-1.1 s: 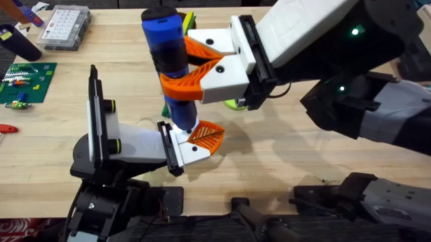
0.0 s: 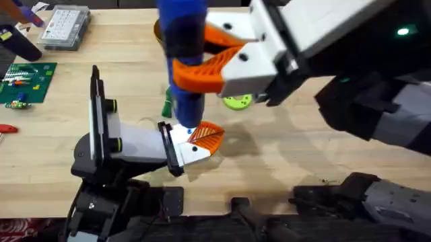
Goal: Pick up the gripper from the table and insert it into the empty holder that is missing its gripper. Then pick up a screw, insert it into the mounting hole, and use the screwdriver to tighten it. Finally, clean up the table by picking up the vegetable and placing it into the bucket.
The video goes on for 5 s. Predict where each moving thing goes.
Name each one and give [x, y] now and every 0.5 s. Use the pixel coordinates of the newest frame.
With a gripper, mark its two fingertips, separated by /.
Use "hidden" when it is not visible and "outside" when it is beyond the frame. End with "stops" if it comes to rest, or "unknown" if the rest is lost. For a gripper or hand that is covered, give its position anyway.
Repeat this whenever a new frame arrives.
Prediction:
blue and black electric screwdriver: [185, 54] [196, 46] [204, 41] [194, 48] [182, 62] [181, 65] [176, 74] stops
robot's right gripper: [169, 53]/[168, 52] [187, 40]/[187, 38] [185, 30]/[185, 28] [170, 55]/[169, 53] [165, 77]/[164, 76] [167, 76]/[167, 74] [162, 78]/[161, 77] stops

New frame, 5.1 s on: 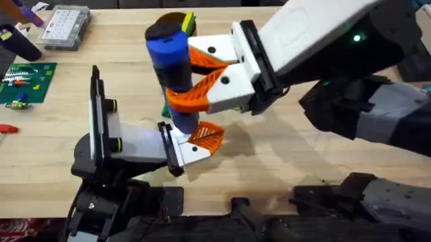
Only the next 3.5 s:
blue and black electric screwdriver: [174, 76] [173, 76] [172, 77] [172, 79] [167, 74] [167, 34] [193, 29] [241, 29]
robot's right gripper: [161, 81]/[161, 80] [161, 81]/[161, 80] [160, 82]/[159, 81] [157, 86]/[157, 85] [156, 85]/[156, 84] outside outside [228, 33]/[228, 33]

